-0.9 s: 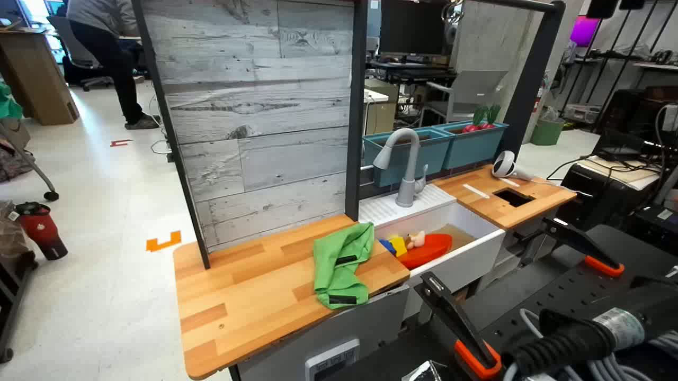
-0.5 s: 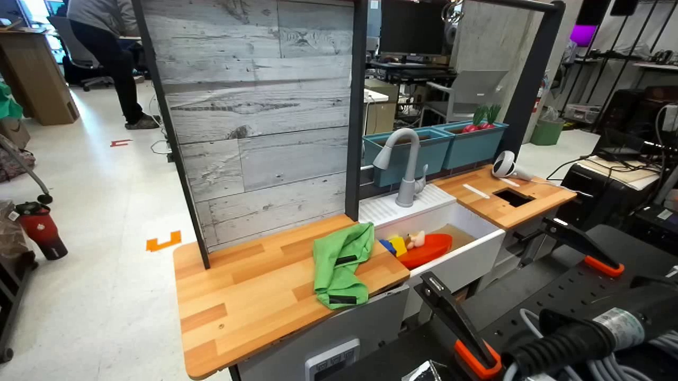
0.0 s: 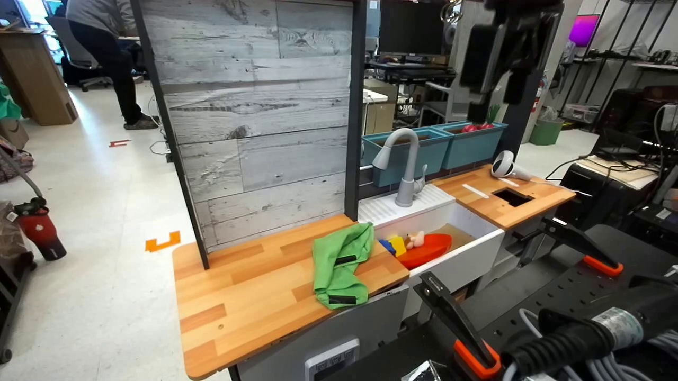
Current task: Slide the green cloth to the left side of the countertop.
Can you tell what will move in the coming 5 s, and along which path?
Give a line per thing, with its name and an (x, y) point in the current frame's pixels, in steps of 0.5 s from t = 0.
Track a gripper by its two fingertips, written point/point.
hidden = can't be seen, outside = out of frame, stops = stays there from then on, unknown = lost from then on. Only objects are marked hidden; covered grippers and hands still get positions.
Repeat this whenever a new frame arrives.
green cloth: (341, 266) (341, 266) (341, 266) (341, 266) (341, 266) (340, 266) (336, 268) (323, 274) (292, 291) (258, 316) (243, 332)
gripper: (512, 103)/(479, 121) (434, 187)/(401, 210) (424, 186)/(389, 205) (389, 194)/(350, 206) (380, 224)/(343, 236) (375, 245)/(340, 259) (361, 253)/(327, 267) (346, 264)/(311, 281) (314, 278)/(277, 302) (283, 296)/(243, 327) (266, 309)/(220, 343)

